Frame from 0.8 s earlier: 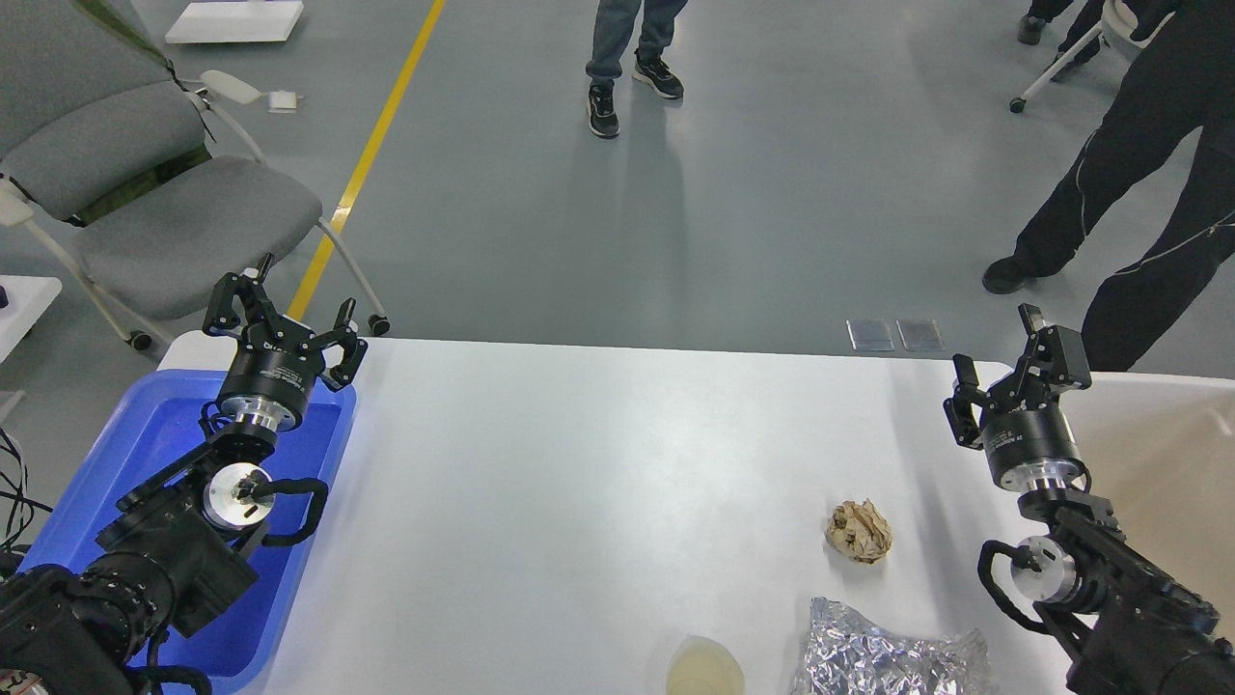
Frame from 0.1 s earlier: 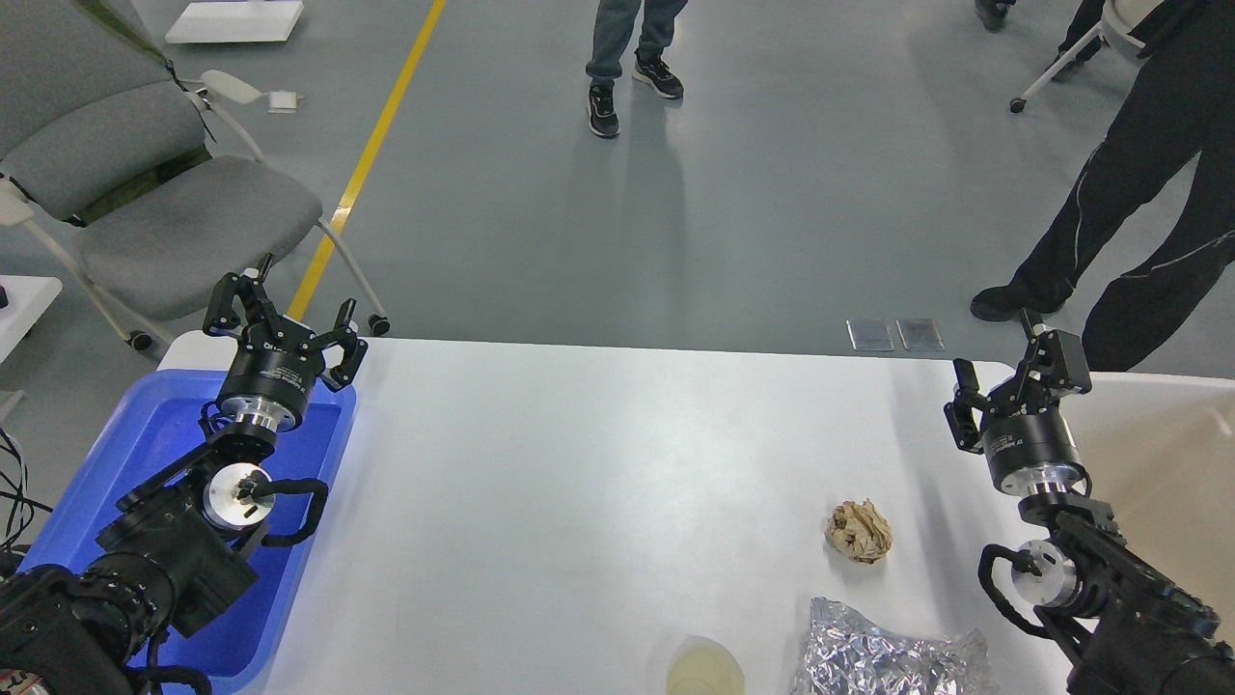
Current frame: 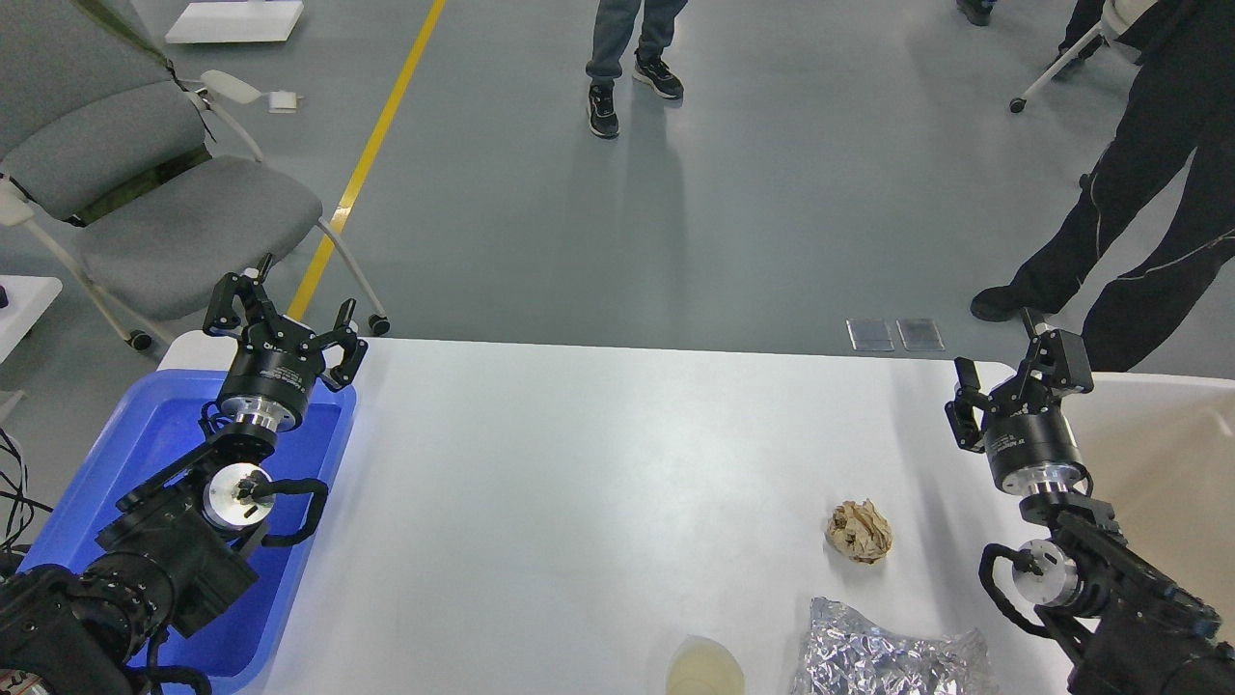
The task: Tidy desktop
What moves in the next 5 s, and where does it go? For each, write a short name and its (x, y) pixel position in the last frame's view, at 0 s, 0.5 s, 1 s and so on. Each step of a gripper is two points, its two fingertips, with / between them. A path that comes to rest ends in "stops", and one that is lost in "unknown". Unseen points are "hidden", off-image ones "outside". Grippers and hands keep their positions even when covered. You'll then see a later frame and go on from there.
white paper cup: (704, 685) (704, 685) (704, 685) (704, 685) (704, 685) (704, 685) (704, 685) (705, 684) (707, 678) (709, 672) (729, 585)
robot's right gripper: (1031, 291)/(970, 337) (1009, 258)/(949, 313) (994, 274)/(972, 346) (915, 323)/(931, 391) (816, 431)/(864, 468) (745, 557)/(809, 553) (698, 634)/(758, 596) (686, 652)/(745, 609) (682, 648)/(707, 631) (693, 643)/(693, 643) (700, 593)/(700, 593)

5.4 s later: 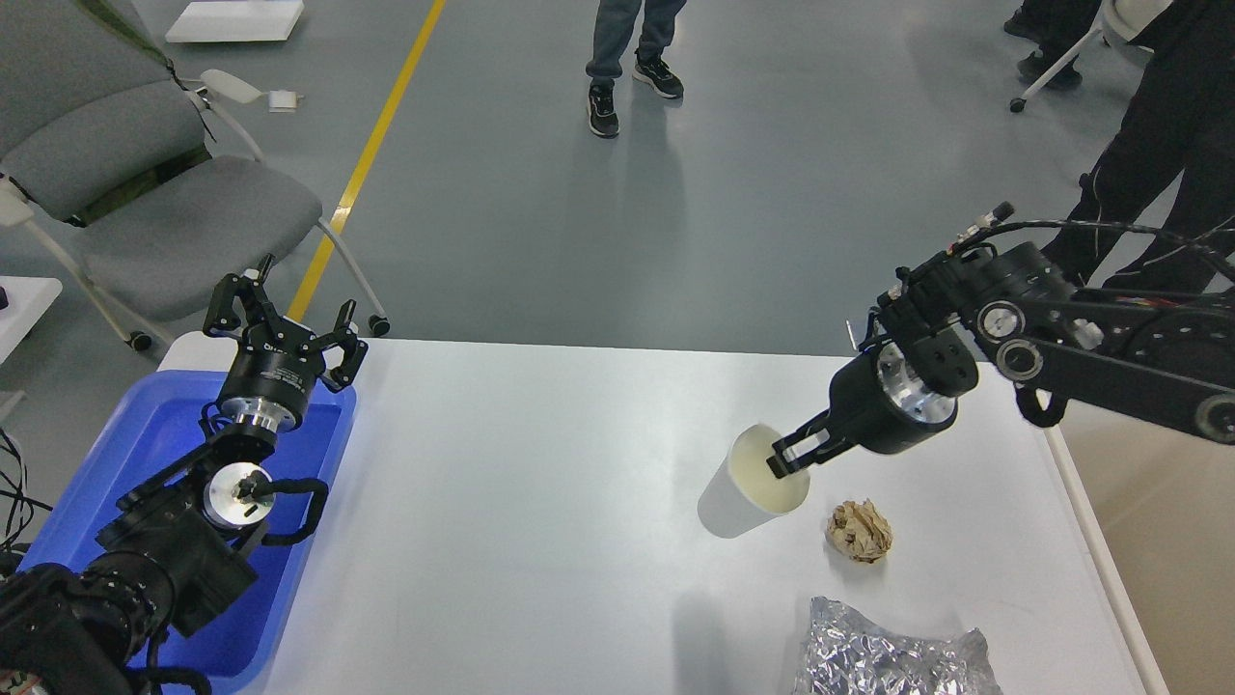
white paper cup: (753, 481) (806, 380) (907, 350) (1081, 332) (1214, 414) (1233, 472) (1233, 516) (1233, 537) hidden hidden hidden
robot's right gripper: (730, 467)/(730, 467) (796, 348)/(796, 348) (899, 313)/(899, 313) (1111, 314)/(1111, 314) outside outside outside outside outside outside (1162, 328)/(1133, 401)

